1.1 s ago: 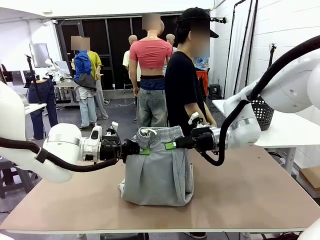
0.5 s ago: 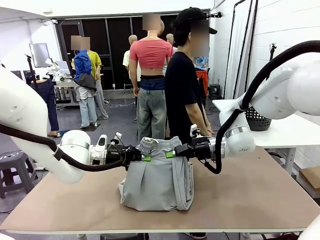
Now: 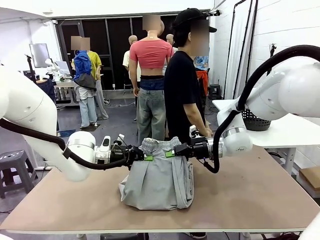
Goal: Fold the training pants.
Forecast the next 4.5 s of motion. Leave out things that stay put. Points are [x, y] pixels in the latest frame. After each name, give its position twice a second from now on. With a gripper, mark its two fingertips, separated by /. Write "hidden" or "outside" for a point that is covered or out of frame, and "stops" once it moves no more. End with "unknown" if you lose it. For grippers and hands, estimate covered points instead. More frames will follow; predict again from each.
robot's left gripper: [153, 159]/[152, 161] [153, 156]/[153, 157] [156, 154]/[155, 156] [155, 163]/[155, 164] [156, 166]/[155, 168] [156, 165]/[156, 167] [154, 164]/[153, 167] [143, 158]/[139, 168] [132, 146]/[128, 161] [129, 140]/[124, 155]
robot's right gripper: [166, 156]/[165, 155] [166, 153]/[166, 152] [168, 152]/[168, 151] [168, 160]/[168, 159] [169, 164]/[169, 163] [170, 164]/[169, 163] [173, 164]/[172, 161] [189, 164]/[184, 155] [201, 157]/[194, 146] [203, 153]/[195, 142]

